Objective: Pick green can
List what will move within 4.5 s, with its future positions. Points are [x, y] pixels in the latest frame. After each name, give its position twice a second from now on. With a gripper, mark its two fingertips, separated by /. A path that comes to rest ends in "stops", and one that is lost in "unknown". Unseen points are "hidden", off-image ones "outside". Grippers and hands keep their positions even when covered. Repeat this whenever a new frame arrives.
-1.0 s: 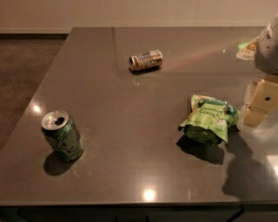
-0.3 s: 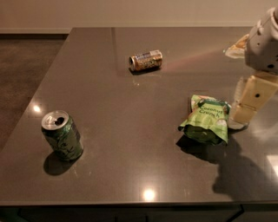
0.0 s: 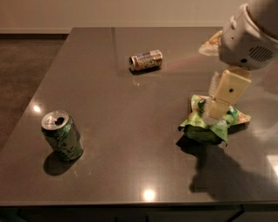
green soda can: [63, 136] [63, 136] [63, 136] [63, 136] [63, 136] [63, 136] [63, 136] [64, 129] [71, 113] [79, 99]
robot gripper: [209, 122]/[200, 51] [163, 129]/[157, 57] [124, 142]/[120, 71] [104, 152]/[103, 81] [84, 161]/[86, 91] [68, 164]/[73, 104] [60, 151]/[68, 122] [61, 144]/[69, 116] [69, 127]/[75, 100] [79, 112]/[83, 85]

